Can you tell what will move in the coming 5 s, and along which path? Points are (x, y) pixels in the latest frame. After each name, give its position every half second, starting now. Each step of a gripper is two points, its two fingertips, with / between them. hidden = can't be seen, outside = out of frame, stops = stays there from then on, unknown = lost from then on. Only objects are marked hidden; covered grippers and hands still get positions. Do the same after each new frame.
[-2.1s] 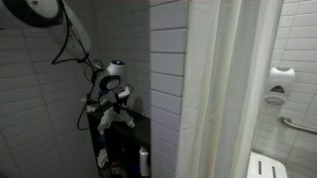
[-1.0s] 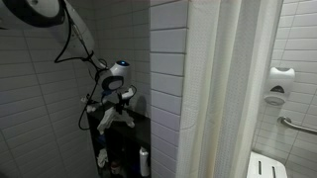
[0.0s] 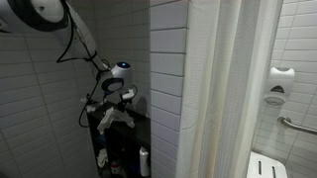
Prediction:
gripper: (122, 112)/(129, 104) (124, 112)/(130, 104) (124, 112)/(130, 104) (125, 112)/(131, 104) (128, 112)/(135, 103) (127, 115)/(136, 106) (126, 115)/(136, 107) (123, 131)/(135, 124) (124, 122)/(135, 114) (121, 120)/(132, 112) (119, 121)/(130, 113)

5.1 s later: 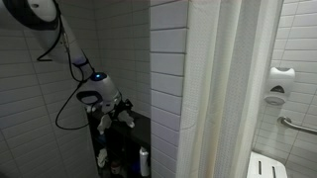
gripper: (119, 120)/(130, 112) (120, 120)/(132, 112) (122, 111)/(133, 104) (125, 104)/(136, 98) (129, 105)/(139, 99) (129, 108)/(140, 102) (129, 111)/(140, 105) (127, 116)/(138, 109) (128, 116)/(139, 110) (130, 118)/(142, 113) (128, 120)/(141, 115)

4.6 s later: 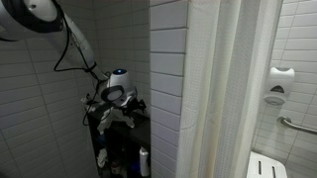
gripper: (130, 118)/(142, 113) (127, 121)/(140, 116) (126, 123)/(138, 119) (130, 120)/(143, 117) (130, 120)/(143, 117) (128, 123)/(141, 120) (129, 123)/(141, 120) (128, 125)/(140, 120) (130, 124)/(135, 122) (132, 123)/(133, 123) (134, 122)/(135, 122)

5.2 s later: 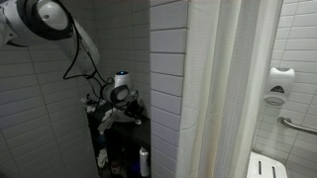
gripper: (136, 121)/(137, 121) (139, 118)/(140, 118) (140, 119)/(141, 118) (143, 119)/(144, 119) (144, 120)/(146, 120) (140, 119)/(148, 118) (135, 120)/(147, 117) (134, 122)/(146, 117) (131, 122)/(142, 115) (127, 119)/(138, 111) (117, 121)/(128, 111)

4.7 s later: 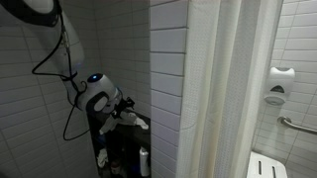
gripper: (125, 118)/(135, 109) (113, 124)/(123, 114) (115, 127)/(126, 117) (109, 136)/(120, 126) (109, 139)/(119, 129) (111, 137)/(118, 128) (110, 138)/(116, 128) (109, 136)/(115, 127) (107, 133)/(112, 124) stops

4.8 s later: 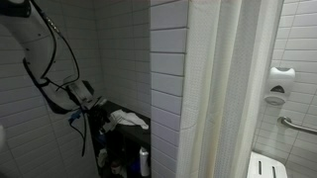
gripper: (105, 132)/(110, 123) (105, 132)/(110, 123) (105, 132)/(110, 123) (105, 132)/(110, 123) (102, 132)/(106, 122) (96, 133)/(101, 123) (97, 135)/(104, 125) (97, 132)/(106, 122) (93, 140)/(102, 129) (91, 136)/(100, 123) (91, 136)/(100, 124)

